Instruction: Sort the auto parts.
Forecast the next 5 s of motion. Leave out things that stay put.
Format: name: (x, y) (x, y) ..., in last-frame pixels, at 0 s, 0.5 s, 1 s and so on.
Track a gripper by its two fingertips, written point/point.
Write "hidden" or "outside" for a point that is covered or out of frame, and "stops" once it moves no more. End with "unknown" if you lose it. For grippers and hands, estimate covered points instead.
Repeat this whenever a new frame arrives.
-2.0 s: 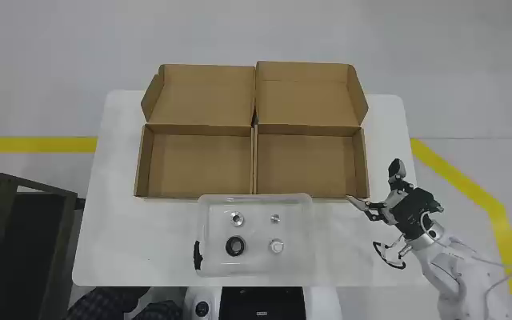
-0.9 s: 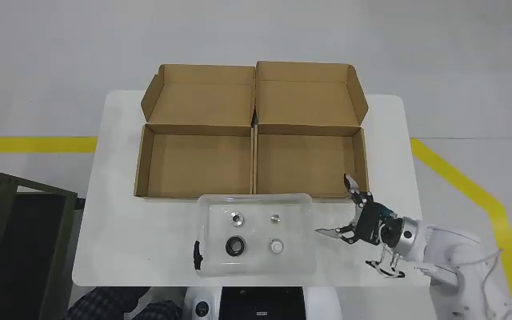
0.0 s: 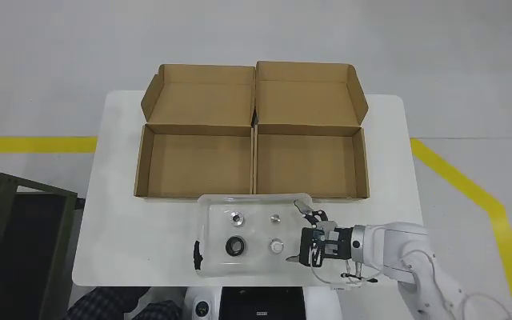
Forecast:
white dropper bottle: (276, 246) (276, 246) (275, 246) (275, 246) (272, 239) (268, 221) (281, 193) (302, 174) (296, 172) (285, 163) (280, 154)
robot's right gripper: (287, 262)/(293, 204) (279, 266)/(282, 209) (274, 259)/(274, 223) (269, 256)/(268, 234) (264, 252)/(264, 235) (263, 235)/(265, 216) (271, 202)/(276, 182) (297, 179)/(303, 160) (290, 178)/(295, 160) (276, 168)/(283, 153) (272, 157)/(279, 144)

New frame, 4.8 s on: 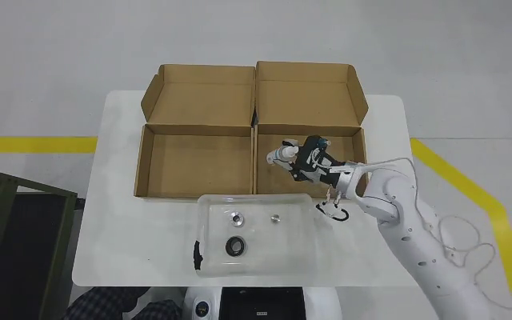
small vial with silver cap: (275, 219) (275, 219) (275, 219) (275, 219) (275, 219) (275, 219) (275, 219) (275, 219) (275, 219) (268, 222) (255, 226)
robot's right gripper: (274, 159)/(281, 146) (269, 158)/(275, 146) (265, 162)/(276, 141) (264, 182)/(285, 132) (262, 237)/(272, 177) (267, 258)/(269, 200) (272, 256)/(274, 202) (271, 247)/(273, 208) (271, 228)/(272, 212) (262, 227)/(262, 220) (250, 229)/(250, 222)

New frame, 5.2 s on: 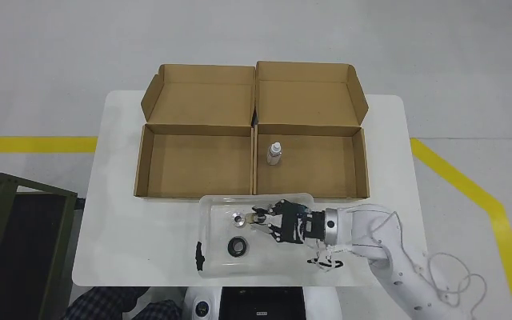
small vial with silver cap: (254, 218) (269, 188) (279, 175) (277, 176) (275, 177) (285, 170) (295, 164) (296, 161) (298, 158) hidden hidden
robot's right gripper: (250, 221)/(251, 213) (271, 185)/(273, 177) (285, 174)/(287, 165) (280, 177)/(282, 168) (273, 181)/(276, 173) (281, 172)/(284, 166) (290, 160)/(293, 154) (293, 157)/(295, 152) (291, 161)/(295, 153) (284, 170)/(303, 135) (276, 184)/(299, 133)

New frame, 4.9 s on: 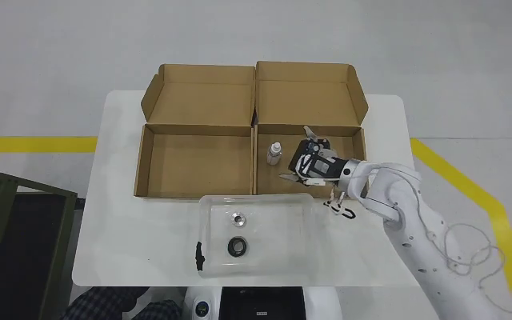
silver metal bushing: (238, 219) (238, 219) (238, 219) (238, 219) (238, 219) (238, 219) (236, 219) (232, 219) (229, 218) (242, 200) (254, 192)
robot's right gripper: (279, 178)/(303, 130) (255, 221)/(271, 162) (241, 249)/(245, 190) (234, 241)/(235, 202) (235, 232)/(236, 204) (237, 231)/(238, 205) (235, 230)/(236, 207) (230, 227)/(231, 212) (224, 228)/(225, 210) (235, 209)/(238, 189) (249, 201)/(253, 180)

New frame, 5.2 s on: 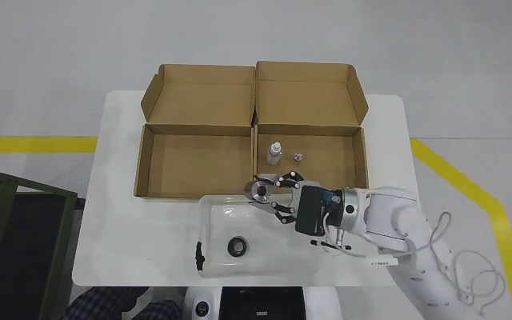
silver metal bushing: (258, 191) (247, 187) (234, 174) hidden hidden hidden hidden hidden (233, 149) stops
robot's right gripper: (250, 201)/(254, 180) (241, 197)/(245, 178) (227, 183)/(231, 167) (223, 163)/(228, 149) (224, 156)/(229, 143) (226, 154)/(230, 141) (228, 156)/(232, 139) (219, 158)/(225, 136) (208, 173)/(214, 147) (214, 212)/(217, 179) (225, 248)/(224, 212)

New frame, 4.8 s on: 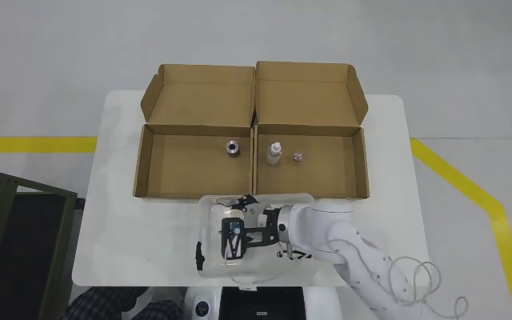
black bearing ring: hidden hidden (238, 246) (238, 246) (236, 245) (233, 241) (234, 233) (246, 214) (249, 209) (251, 203) (254, 198)
robot's right gripper: (221, 234)/(221, 198) (233, 260)/(231, 225) (240, 264)/(237, 230) (236, 264)/(233, 230) (232, 259)/(230, 235) (230, 253)/(229, 229) (229, 246)/(229, 220) (239, 229)/(243, 200) (247, 224)/(251, 193) (251, 216)/(257, 185) (246, 212)/(251, 183)

